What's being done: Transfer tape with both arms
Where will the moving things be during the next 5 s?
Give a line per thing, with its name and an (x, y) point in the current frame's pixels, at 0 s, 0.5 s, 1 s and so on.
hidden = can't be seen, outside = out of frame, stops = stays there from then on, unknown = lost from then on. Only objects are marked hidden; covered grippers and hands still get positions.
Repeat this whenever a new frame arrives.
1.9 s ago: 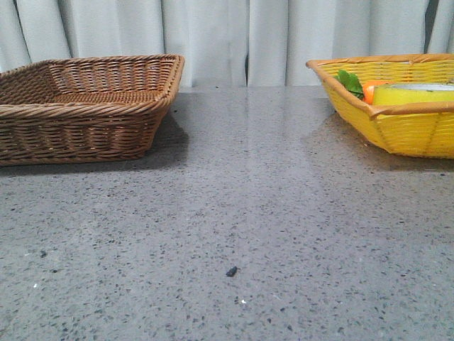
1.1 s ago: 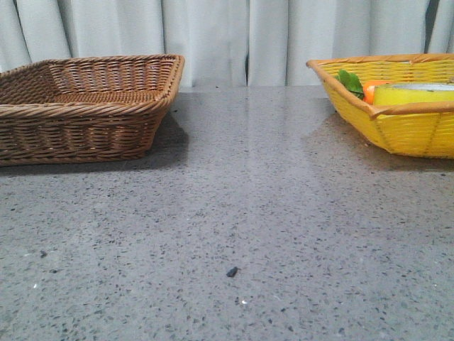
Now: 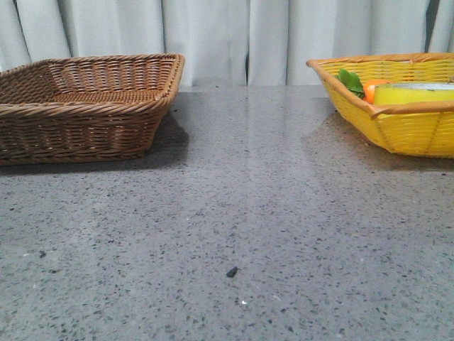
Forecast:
yellow tape roll: (421, 112) (421, 112) (345, 62) (268, 11) (255, 48) (257, 105) (258, 128) (258, 128) (258, 128) (216, 103) (147, 63)

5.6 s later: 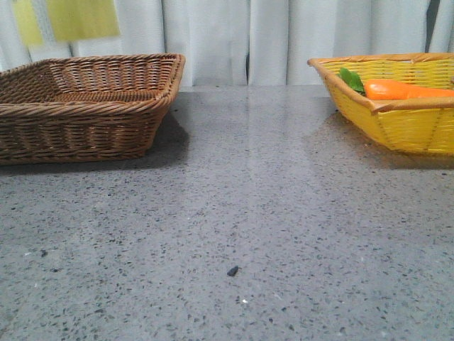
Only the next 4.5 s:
yellow tape roll: (65, 14) (79, 48) (93, 81) (101, 102) stops

